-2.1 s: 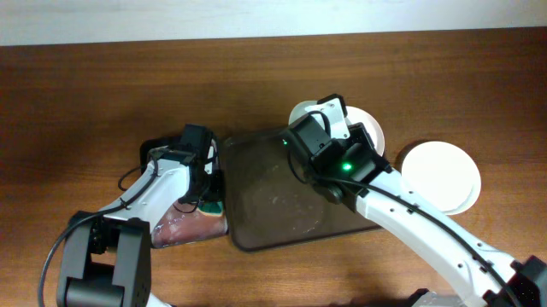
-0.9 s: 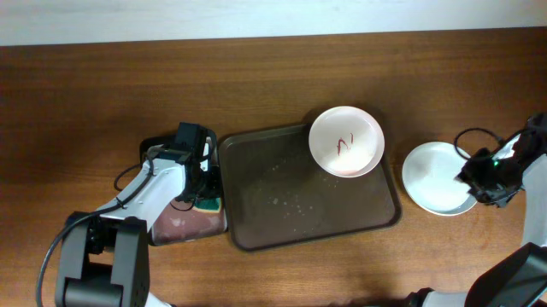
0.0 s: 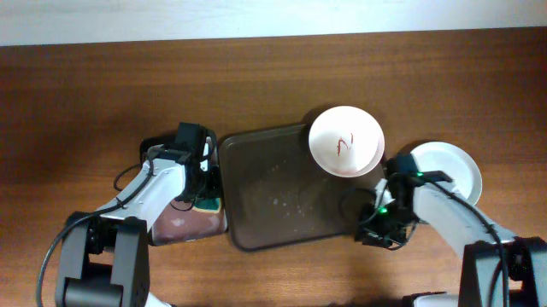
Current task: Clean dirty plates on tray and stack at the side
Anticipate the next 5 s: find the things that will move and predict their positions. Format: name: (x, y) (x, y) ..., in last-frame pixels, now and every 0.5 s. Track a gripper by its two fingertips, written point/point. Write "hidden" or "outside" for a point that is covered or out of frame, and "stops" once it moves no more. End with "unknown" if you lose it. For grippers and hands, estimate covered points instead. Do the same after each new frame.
pinkish-white plate: (346, 142) (346, 140) (347, 138) (347, 136) (342, 140) (331, 151) (297, 179) stops
green and yellow sponge: (208, 194) (208, 194) (208, 194) (206, 194) (203, 194) (203, 193) (202, 192) (184, 157) (166, 132) (165, 144) (181, 174)
dark brown tray: (309, 186) (309, 184) (308, 180) (308, 175) stops
robot's left gripper: (201, 191)/(215, 189) (201, 191)/(215, 189) (201, 192)/(215, 189) (200, 192)/(213, 189) (201, 190)/(202, 189) (201, 190)/(202, 190) (195, 185)/(209, 183) (184, 166)/(188, 165) (159, 138)/(159, 138) (153, 135)/(153, 135) (171, 161)/(171, 161)
robot's right gripper: (359, 238)/(365, 241) (301, 256)/(301, 256) (286, 242)/(286, 242) (280, 228)/(282, 228) (367, 146)/(376, 149) (362, 168)/(364, 168) (334, 181)/(334, 181) stops

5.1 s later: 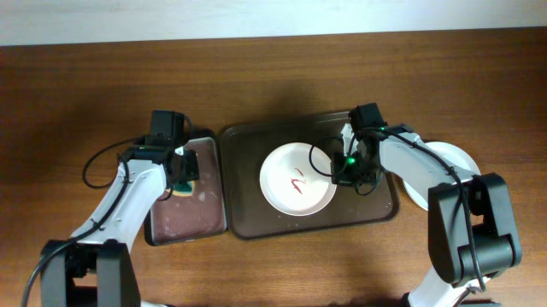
pinkish-white plate: (297, 179) (297, 179) (297, 178) (297, 177) (297, 177) (294, 182) (315, 173) (332, 142) (360, 133) (404, 141) (441, 178)
green and yellow sponge: (183, 178) (247, 178) (298, 176) (294, 171) (288, 171) (238, 167) (195, 172) (195, 184) (197, 189) stops
robot's left gripper: (177, 168)/(177, 168) (245, 145)/(245, 145) (304, 177)/(304, 177) (276, 165)/(276, 165) (305, 180)/(305, 180) (241, 157)/(241, 157) (186, 164)/(186, 164) (197, 181)/(198, 181) (186, 183)/(209, 179) stops
robot's right gripper: (334, 181)/(334, 181) (334, 182)/(334, 182) (334, 182)/(334, 182) (333, 182)/(333, 182) (333, 182)/(333, 182) (328, 186)/(338, 187) (342, 177)/(342, 177) (377, 144)/(377, 144) (371, 133)/(371, 133) (444, 155)/(444, 155) (456, 186)/(470, 203)

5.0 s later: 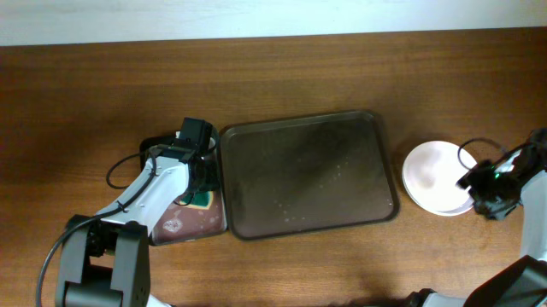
green and yellow sponge: (197, 189) (195, 189) (192, 188) (190, 186) stops
dark brown tray: (308, 175) (303, 176) (299, 177) stops
small basin of soapy water: (183, 188) (179, 187) (176, 186) stops
robot's left gripper: (185, 184)/(210, 180) (185, 184)/(210, 180) (185, 184)/(210, 180) (181, 185)/(206, 180) (173, 161)/(204, 155) (143, 203)/(185, 186) (122, 218)/(169, 201) (122, 218)/(168, 201) (122, 219)/(168, 201) (122, 219)/(168, 201) (130, 218)/(173, 204)
robot's right gripper: (456, 186)/(470, 203) (382, 210)/(398, 219) (376, 219)/(390, 225) (370, 223)/(380, 226) (366, 199)/(384, 205) (378, 177)/(421, 180) (402, 196)/(452, 198) (406, 193)/(460, 188) (384, 180)/(431, 175) (376, 188)/(420, 182) (376, 188)/(420, 182)

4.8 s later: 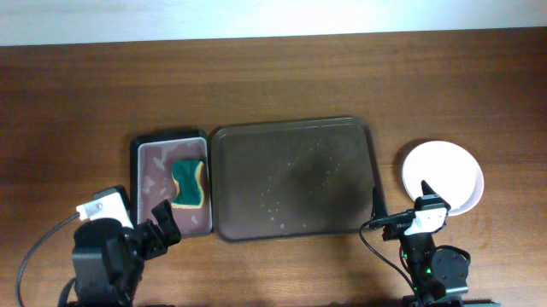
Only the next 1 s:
robot's left gripper: (121, 220)/(168, 203) (136, 194)/(181, 190) (143, 197)/(187, 195)

